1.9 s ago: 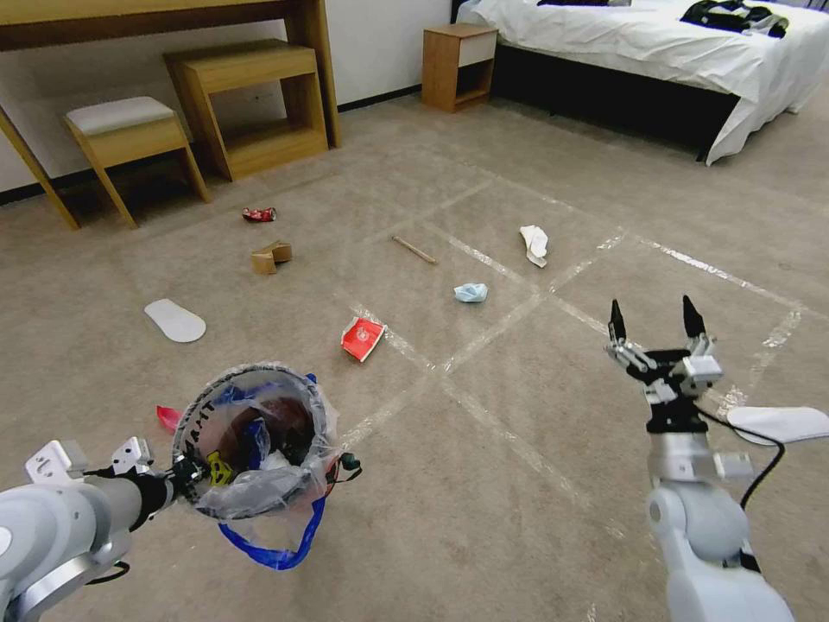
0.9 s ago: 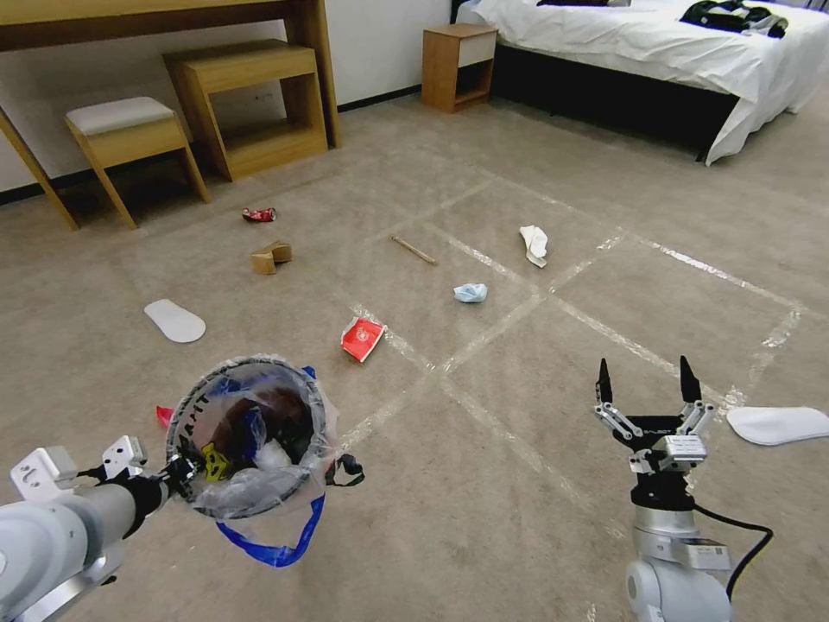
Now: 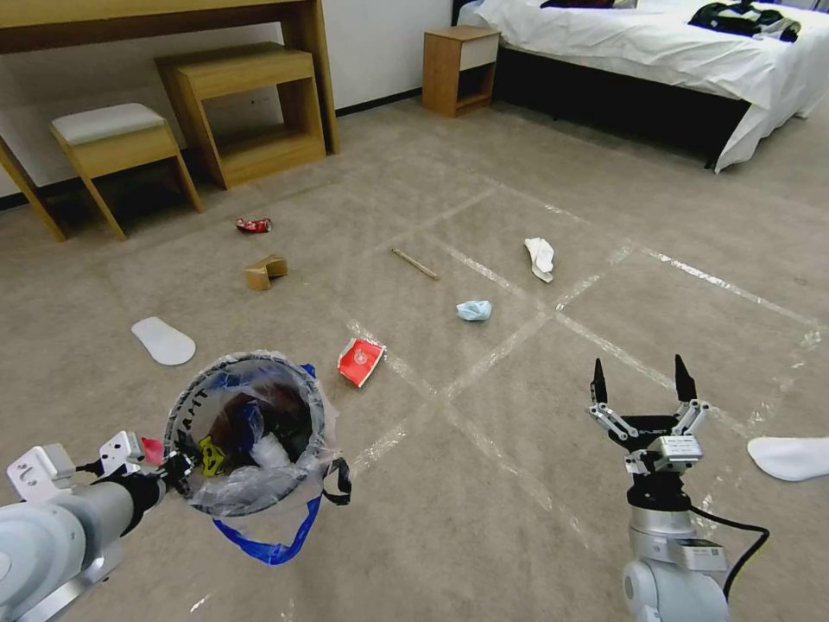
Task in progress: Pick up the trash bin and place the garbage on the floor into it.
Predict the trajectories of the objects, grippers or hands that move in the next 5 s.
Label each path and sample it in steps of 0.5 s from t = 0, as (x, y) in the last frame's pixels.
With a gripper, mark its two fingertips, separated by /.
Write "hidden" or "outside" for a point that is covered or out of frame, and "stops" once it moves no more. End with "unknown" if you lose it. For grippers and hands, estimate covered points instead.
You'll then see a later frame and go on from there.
trash bin with plastic liner: (250, 439) (253, 441) (252, 440) (250, 440) (250, 440) (251, 442) (225, 428) (168, 408) (155, 415) (146, 421) (149, 424)
red and white paper bag: (360, 362) (358, 385) (354, 411) (351, 438) (349, 455) (348, 466) stops
robot's left gripper: (201, 458)/(201, 458) (204, 460)/(204, 460) (203, 460)/(203, 460) (202, 460)/(202, 460) (203, 461)/(203, 461) (203, 461)/(204, 461) (173, 448)/(174, 448) (121, 436)/(122, 436) (111, 450)/(111, 450) (97, 452)/(97, 451) (98, 454)/(98, 454)
robot's right gripper: (679, 361)/(600, 364) (671, 360)/(593, 364) (661, 358)/(585, 363) (658, 357)/(583, 361) (654, 356)/(580, 362) (584, 341)/(528, 381) (509, 359)/(484, 421) (424, 345)/(412, 411) (329, 359)/(329, 422) (290, 393)/(300, 450) (303, 395)/(314, 445)

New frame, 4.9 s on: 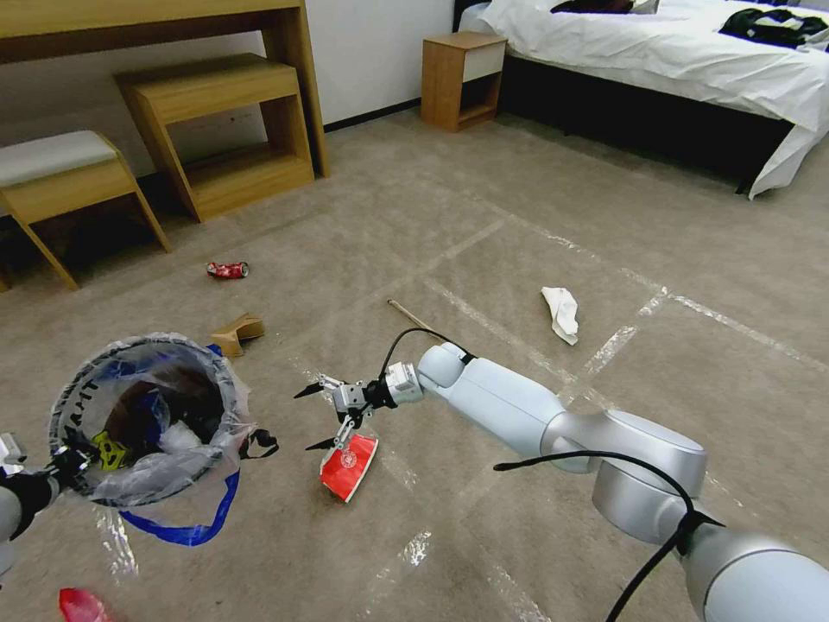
trash bin with plastic liner: (148, 424) (156, 423) (163, 423) (168, 425) (172, 427) (176, 430) (179, 430) (185, 429) (187, 428) (189, 428) (194, 426)
robot's left gripper: (98, 454)/(98, 454) (107, 454)/(107, 453) (117, 452)/(117, 451) (123, 453)/(123, 453) (127, 457)/(127, 456) (125, 458)/(126, 458) (129, 458)/(129, 458) (136, 458)/(136, 458) (137, 457)/(138, 456) (140, 455)/(140, 455) (145, 453)/(146, 453)
robot's right gripper: (299, 396)/(310, 447) (312, 401)/(330, 447) (327, 416)/(349, 460) (349, 434)/(371, 477) (354, 436)/(376, 478) (350, 440)/(373, 481) (349, 429)/(367, 471) (339, 421)/(349, 465) (337, 424)/(345, 469) (338, 425)/(344, 469) (337, 430)/(340, 474)

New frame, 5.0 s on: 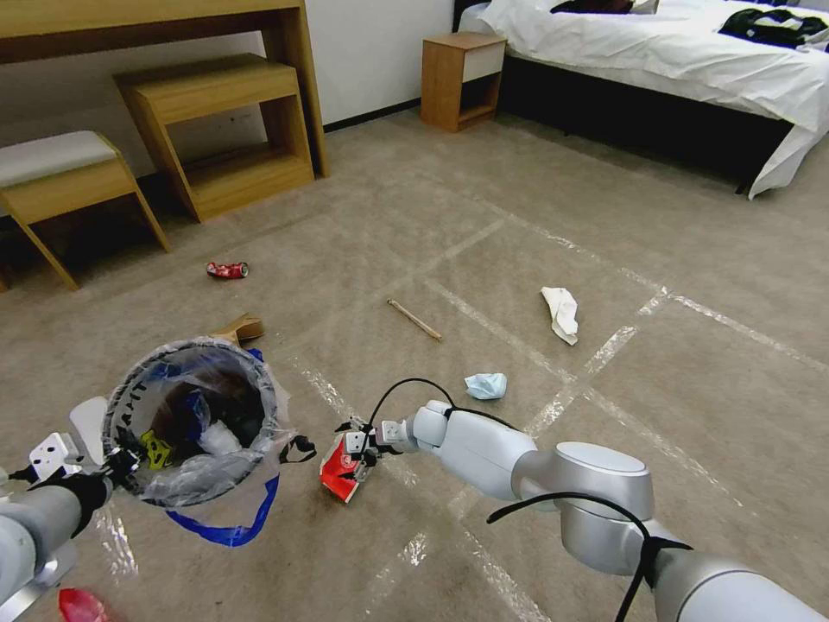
trash bin with plastic liner: (194, 426) (198, 425) (201, 427) (202, 428) (201, 428) (201, 428) (202, 429) (199, 426) (206, 429) (212, 430) (216, 433)
red and white paper bag: (346, 468) (345, 469) (345, 468) (344, 470) (341, 476) (339, 481) (335, 485) (325, 428) (334, 316) (350, 225) (348, 119)
robot's left gripper: (145, 453)/(146, 453) (149, 453)/(149, 453) (150, 454)/(150, 453) (150, 456)/(150, 455) (151, 454)/(151, 454) (151, 451)/(151, 451) (152, 453)/(152, 453) (150, 451)/(150, 451) (153, 451)/(153, 450) (162, 451)/(163, 451) (166, 455)/(167, 455)
robot's right gripper: (337, 430)/(340, 474) (341, 435)/(341, 479) (340, 428)/(338, 472) (341, 434)/(337, 478) (345, 441)/(341, 485) (344, 451)/(342, 473) (341, 457)/(341, 459) (334, 405)/(334, 405) (352, 307)/(352, 308) (372, 200)/(372, 200) (384, 115)/(384, 115)

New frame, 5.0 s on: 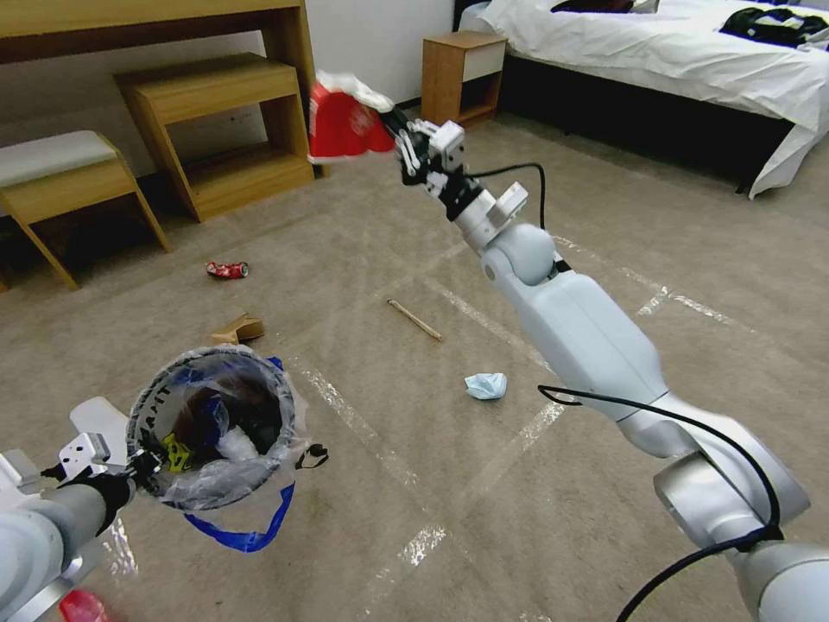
trash bin with plastic liner: (216, 433) (216, 437) (214, 439) (212, 442) (213, 443) (213, 443) (213, 443) (214, 443) (214, 446) stops
red and white paper bag: (348, 119) (175, 193) (169, 299) (163, 406) (175, 397) (187, 395) (198, 419) (209, 438) (211, 449) (246, 469) (246, 468)
robot's left gripper: (166, 455)/(167, 455) (167, 461)/(167, 460) (165, 465)/(165, 465) (163, 468)/(164, 467) (165, 469)/(165, 469) (166, 469)/(166, 469) (164, 466)/(164, 466) (166, 467)/(166, 467) (164, 468)/(165, 468) (166, 473)/(167, 472) (165, 479)/(165, 479)
robot's right gripper: (384, 115)/(384, 115) (230, 135)/(230, 135) (145, 313)/(145, 313) (185, 365)/(185, 365) (200, 353)/(200, 353) (204, 357)/(204, 357) (211, 360)/(206, 388) (223, 347)/(213, 413) (221, 347)/(211, 419) (212, 368)/(222, 438) (200, 359)/(216, 429)

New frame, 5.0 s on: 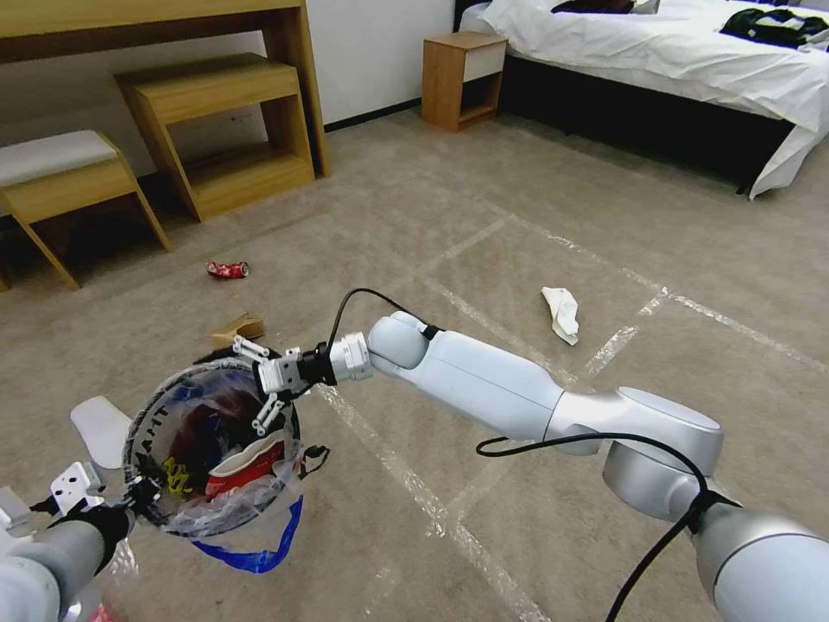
trash bin with plastic liner: (215, 451) (210, 454) (217, 448) (225, 442) (234, 434) (243, 426) (248, 423) stops
red and white paper bag: (246, 468) (241, 470) (247, 462) (253, 454) (262, 446) (273, 438) stops
robot's left gripper: (165, 479)/(165, 479) (160, 483)/(160, 483) (162, 480)/(162, 479) (168, 464)/(168, 464) (184, 451)/(184, 451) (199, 441)/(200, 441) stops
robot's right gripper: (200, 359)/(216, 429) (219, 200)/(203, 284) (467, 165)/(412, 194) (616, 256)/(551, 264) (692, 329)/(615, 324) (713, 364)/(630, 354) (712, 370)/(629, 359) (718, 370)/(636, 359) (715, 368)/(634, 357) (704, 367)/(624, 357) (698, 366)/(619, 357)

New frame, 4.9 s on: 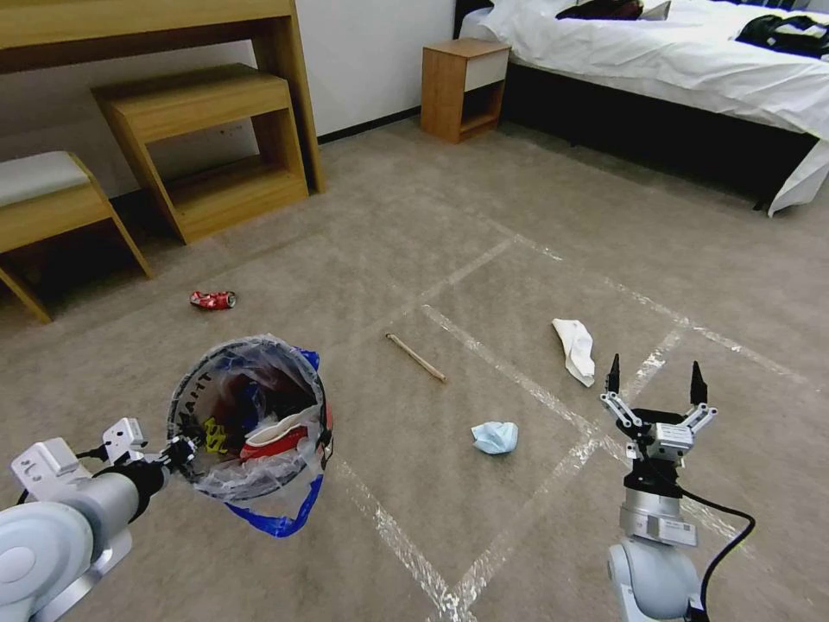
trash bin with plastic liner: (250, 422) (251, 422) (251, 422) (251, 423) (250, 424) (249, 428) (249, 430) (254, 433) (258, 438) (251, 442) (251, 442)
red and white paper bag: (277, 434) (277, 434) (277, 434) (276, 435) (276, 437) (275, 440) (275, 442) (279, 445) (281, 449) stops
robot's left gripper: (204, 438)/(204, 437) (203, 436)/(203, 436) (205, 435)/(206, 435) (206, 436)/(206, 436) (204, 438)/(204, 438) (203, 440)/(203, 440) (200, 442)/(200, 442) (216, 441)/(216, 441) (214, 446)/(215, 445) (205, 455)/(205, 455) (206, 454)/(207, 453)
robot's right gripper: (697, 367)/(618, 358) (699, 365)/(621, 356) (698, 363)/(621, 353) (691, 362)/(615, 353) (683, 362)/(609, 354) (685, 339)/(611, 350) (652, 333)/(605, 377) (636, 413)/(646, 476) (559, 486)/(588, 550) (498, 496)/(530, 547) (511, 531)/(548, 582)

